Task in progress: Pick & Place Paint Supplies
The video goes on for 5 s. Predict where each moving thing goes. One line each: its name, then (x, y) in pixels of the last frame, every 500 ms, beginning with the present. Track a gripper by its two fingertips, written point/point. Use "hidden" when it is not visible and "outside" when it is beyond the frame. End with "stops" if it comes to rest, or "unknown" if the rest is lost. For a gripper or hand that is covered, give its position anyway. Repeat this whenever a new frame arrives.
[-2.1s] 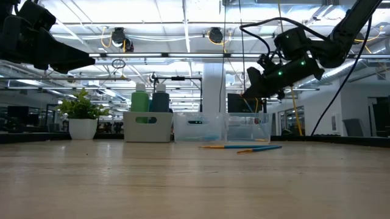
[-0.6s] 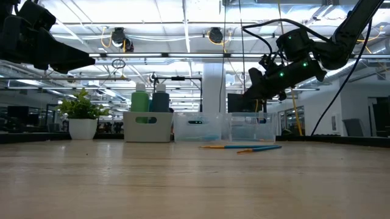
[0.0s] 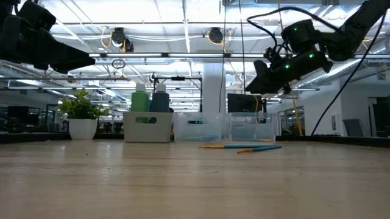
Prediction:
blue paintbrush: (255, 139) (255, 139) (254, 139) (254, 139) (253, 139) (250, 139) (248, 137) stops
robot's right gripper: (248, 86)/(253, 87) (272, 96)/(275, 96) (288, 109)/(288, 109) (289, 118)/(289, 118) (278, 120)/(278, 120) (273, 117)/(273, 117) (270, 103)/(270, 103) (274, 110)/(274, 110) (282, 118)/(282, 118) (267, 122)/(267, 122) (262, 117)/(262, 117)

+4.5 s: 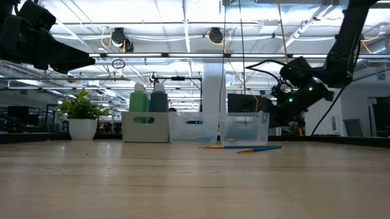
blue paintbrush: (260, 149) (260, 149) (260, 149) (260, 149) (260, 149) (260, 149) (259, 150) (263, 150) (260, 134) (251, 111) (242, 94)
robot's right gripper: (267, 122)/(267, 122) (262, 117)/(262, 117) (244, 86)/(244, 86) (235, 45)/(229, 53) (241, 115)/(233, 115) (246, 152)/(239, 149) (246, 155)/(243, 153) (243, 153)/(242, 153) (227, 125)/(227, 125) (220, 70)/(220, 70) (217, 45)/(217, 45)

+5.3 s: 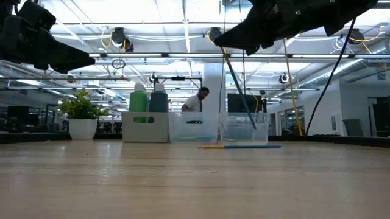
blue paintbrush: (238, 86) (231, 78) (229, 76) (234, 80) (241, 91) (250, 104) (256, 112) (256, 114) (253, 121) (246, 136) (244, 139)
robot's right gripper: (216, 44)/(216, 44) (213, 34)/(213, 34) (216, 37)/(216, 37) (224, 43)/(224, 43) (235, 61)/(235, 61) (245, 78)/(245, 78) (247, 81)/(247, 81) (247, 86)/(247, 86) (247, 83)/(248, 84) (244, 80)/(250, 82) (228, 47)/(230, 54)

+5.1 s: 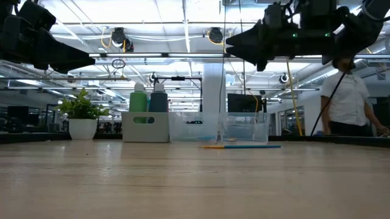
blue paintbrush: (241, 147) (241, 147) (241, 147) (241, 147) (243, 147) (244, 147) (243, 148) (243, 145) (243, 141) (237, 127) (230, 114)
robot's right gripper: (227, 43)/(228, 50) (220, 71)/(220, 74) (216, 144)/(214, 141) (214, 131)/(213, 129) (221, 145)/(220, 144) (221, 145)/(220, 144) (220, 144)/(217, 143) (220, 144)/(220, 144) (216, 138)/(216, 138) (207, 106)/(207, 106) (204, 80)/(204, 80)

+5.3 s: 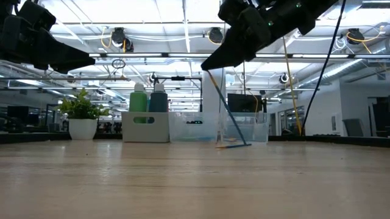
blue paintbrush: (226, 106) (225, 94) (221, 92) (223, 80) (228, 72) (239, 61) (245, 57) (244, 74) (243, 91) (243, 113) (246, 137)
robot's right gripper: (204, 67)/(204, 67) (205, 53)/(205, 53) (204, 54)/(204, 54) (208, 42)/(208, 42) (215, 35)/(215, 35) (230, 29)/(230, 29) (237, 23)/(237, 23) (238, 30)/(238, 30) (233, 53)/(233, 53) (232, 84)/(232, 84) (240, 92)/(243, 93)

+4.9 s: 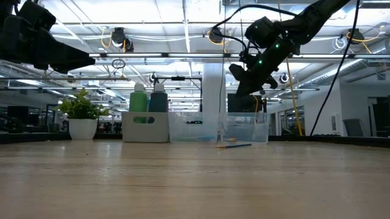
blue paintbrush: (234, 146) (234, 146) (234, 146) (234, 146) (234, 146) (234, 146) (247, 146) (246, 125) (234, 90) (227, 72) (224, 68)
robot's right gripper: (241, 92)/(242, 92) (217, 77)/(221, 79) (207, 67)/(205, 69) (217, 139)/(213, 137) (224, 149)/(220, 146) (238, 156)/(236, 154) (237, 155)/(236, 155) (217, 113)/(217, 113) (208, 56)/(208, 56) (204, 32)/(204, 32) (210, 40)/(210, 40)

